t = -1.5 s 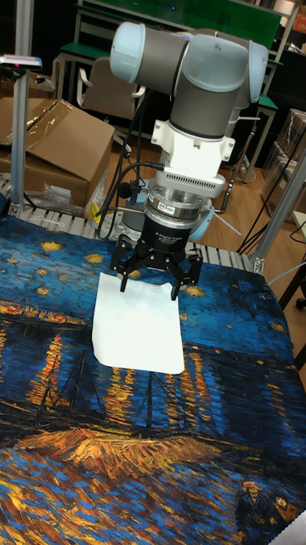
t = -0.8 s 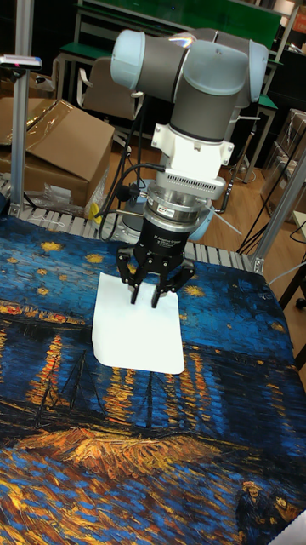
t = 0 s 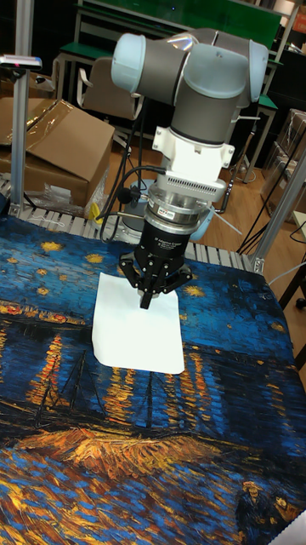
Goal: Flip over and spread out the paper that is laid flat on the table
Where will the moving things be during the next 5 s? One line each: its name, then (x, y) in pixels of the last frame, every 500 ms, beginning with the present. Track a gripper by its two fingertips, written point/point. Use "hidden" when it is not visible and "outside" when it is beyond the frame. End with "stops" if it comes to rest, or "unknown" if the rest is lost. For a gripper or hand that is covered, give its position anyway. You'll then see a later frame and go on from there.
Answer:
black two-finger gripper: (142, 307)/(146, 308) (144, 306)/(148, 307) (146, 305)/(150, 306) (148, 304)/(152, 305) (154, 302)/(158, 303) (157, 299)/(161, 300) (158, 297)/(162, 298) (160, 295)/(164, 296) (162, 292)/(166, 293) (166, 289)/(169, 290) (174, 287)/(177, 288)

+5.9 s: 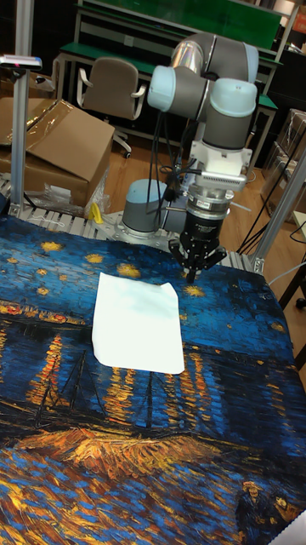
black two-finger gripper: (188, 282)/(192, 283) (186, 276)/(189, 277) (182, 281)/(185, 282) (178, 289)/(181, 290) (175, 294)/(178, 295) (173, 299)/(175, 300) (172, 300)/(175, 301) stops

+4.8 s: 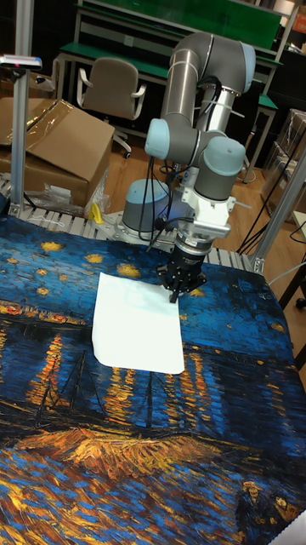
black two-finger gripper: (171, 302)/(174, 303) (171, 300)/(174, 301) (172, 298)/(175, 299) (173, 296)/(176, 297) (171, 293)/(174, 293) (169, 289)/(172, 289) (167, 287)/(171, 286) (164, 288)/(174, 286) (162, 289)/(177, 286) (164, 289)/(174, 287) (166, 289)/(172, 288)

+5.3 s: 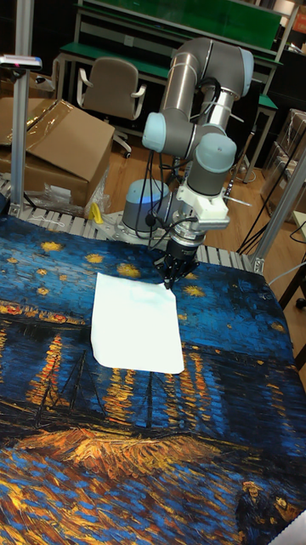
white paper sheet: (137, 325) (137, 320) (138, 313) (138, 307) (139, 302) (140, 298) (141, 297) (143, 296) (144, 277) (145, 268) (147, 274)
black two-finger gripper: (167, 288)/(170, 288) (170, 281)/(173, 281) (171, 268)/(174, 268) (172, 258)/(175, 258) (175, 251)/(178, 251) (177, 245)/(180, 245) (180, 243)/(183, 243) (183, 240)/(186, 240) (176, 215)/(179, 215) (172, 201)/(176, 201) (175, 204)/(179, 204)

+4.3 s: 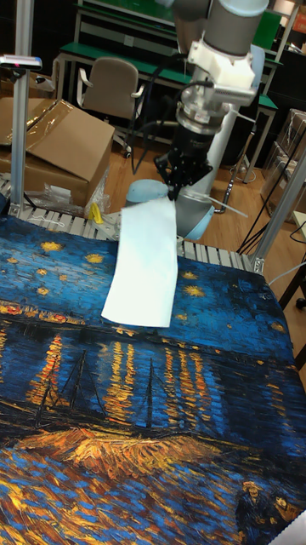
white paper sheet: (144, 266) (146, 272) (148, 277) (153, 277) (169, 252) (186, 233) (206, 240) (204, 250) (187, 262) (174, 269) (164, 268)
black two-finger gripper: (171, 200)/(175, 200) (174, 203)/(177, 203) (177, 206)/(180, 206) (182, 204)/(185, 204) (196, 181)/(200, 181) (210, 164)/(214, 164) (224, 174)/(227, 173) (212, 187)/(215, 187) (183, 203)/(186, 203) (161, 213)/(164, 212) (150, 212)/(153, 212)

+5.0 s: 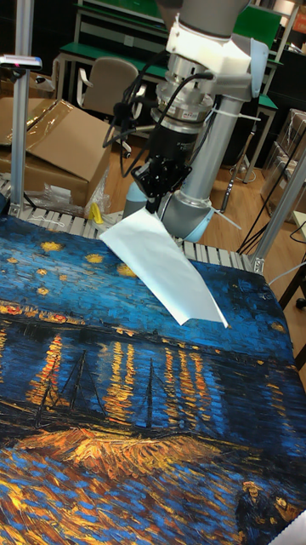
white paper sheet: (164, 268) (163, 270) (162, 271) (162, 272) (162, 274) (162, 280) (162, 286) (161, 295) (157, 304) (143, 321) (128, 337)
black two-finger gripper: (150, 212)/(153, 212) (148, 216)/(151, 215) (149, 218)/(152, 218) (151, 220)/(154, 219) (153, 222)/(156, 221) (153, 229)/(156, 228) (153, 236)/(156, 235) (151, 245)/(154, 244) (149, 250)/(152, 249) (148, 253)/(154, 249) (147, 255)/(155, 250)

